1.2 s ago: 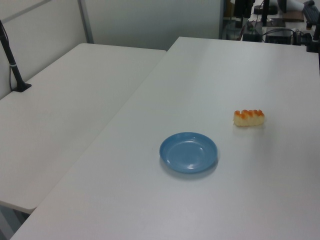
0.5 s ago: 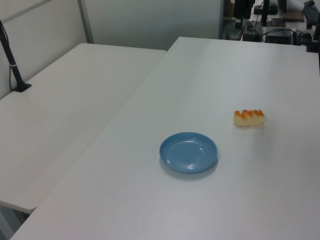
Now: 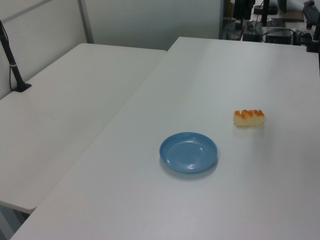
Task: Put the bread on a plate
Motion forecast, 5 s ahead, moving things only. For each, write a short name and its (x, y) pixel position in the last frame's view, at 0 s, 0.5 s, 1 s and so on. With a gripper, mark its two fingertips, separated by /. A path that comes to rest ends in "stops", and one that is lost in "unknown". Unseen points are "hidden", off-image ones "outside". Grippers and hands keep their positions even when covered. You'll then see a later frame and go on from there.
gripper: (247, 20)/(239, 29) (247, 20)/(239, 30) (248, 21)/(239, 30) (249, 21)/(240, 31) (248, 32)/(248, 43) (245, 54)/(255, 63) (246, 78)/(256, 88) (245, 100)/(252, 113) (243, 108)/(248, 121) (245, 111)/(249, 123) (246, 115)/(248, 121)

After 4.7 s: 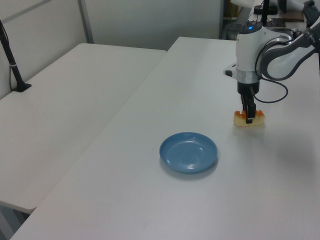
bread roll: (249, 118) (249, 118) (233, 111) (216, 112) (200, 122) (190, 138) (188, 146) stops
gripper: (246, 112)/(249, 122) (246, 115)/(248, 120) (237, 105)/(238, 109) (210, 102)/(209, 107) (200, 119)/(198, 125) (189, 133)/(185, 139) (190, 135)/(182, 147) (191, 100)/(180, 114) (232, 26)/(224, 37) (260, 5)/(255, 16) (255, 10)/(247, 20)

